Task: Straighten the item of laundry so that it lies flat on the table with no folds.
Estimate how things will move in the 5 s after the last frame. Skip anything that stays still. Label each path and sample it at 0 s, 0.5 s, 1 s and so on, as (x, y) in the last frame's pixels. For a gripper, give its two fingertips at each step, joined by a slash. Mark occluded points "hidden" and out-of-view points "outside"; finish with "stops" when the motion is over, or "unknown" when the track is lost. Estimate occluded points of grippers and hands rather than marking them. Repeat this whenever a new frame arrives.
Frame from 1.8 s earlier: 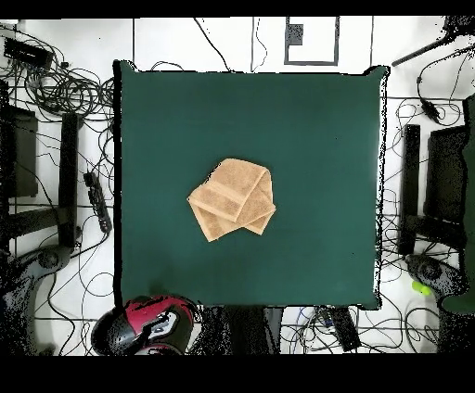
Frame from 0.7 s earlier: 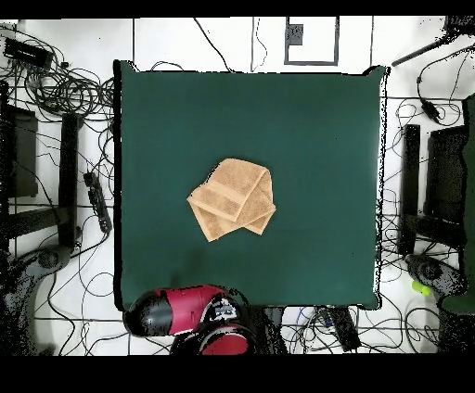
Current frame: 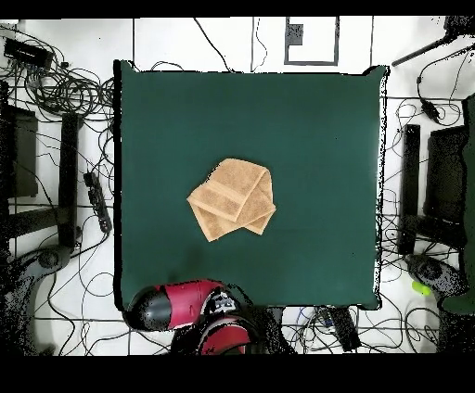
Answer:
robot gripper: (174, 297)/(181, 308) (176, 285)/(182, 296) (178, 274)/(184, 286) (179, 267)/(185, 279) (183, 257)/(188, 269) (184, 244)/(189, 256) (184, 235)/(190, 247) (186, 226)/(191, 238) (187, 220)/(193, 232) (189, 215)/(193, 227) (189, 208)/(194, 220)

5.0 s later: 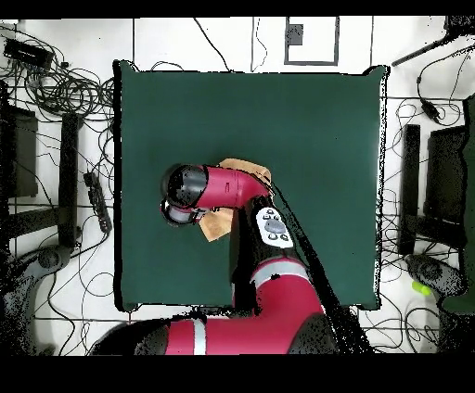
robot gripper: (189, 208)/(194, 220) (188, 198)/(192, 210) (187, 189)/(191, 201) (190, 188)/(194, 200) (191, 191)/(193, 204) (194, 184)/(197, 196) (200, 181)/(203, 193) (206, 186)/(209, 198) (204, 191)/(207, 203) (197, 193)/(200, 205) (195, 194)/(198, 206)

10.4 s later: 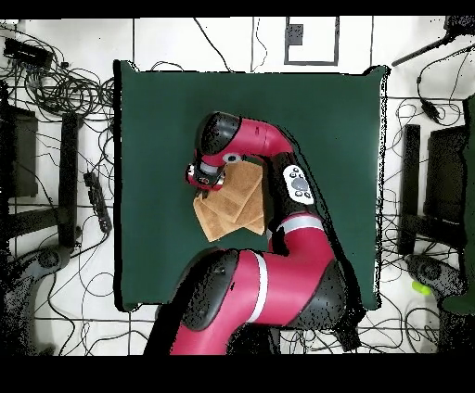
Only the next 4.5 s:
tan towel: (234, 199) (235, 197) (236, 193) (239, 189) (243, 185) (245, 182) (245, 182) (246, 185) (247, 188) (244, 193)
robot gripper: (199, 195)/(202, 197) (203, 192)/(207, 194) (208, 182)/(212, 184) (215, 173)/(218, 175) (221, 162)/(225, 165) (223, 155)/(227, 158) (222, 156)/(225, 158) (223, 163)/(226, 165) (226, 172)/(230, 174) (223, 181)/(227, 183)

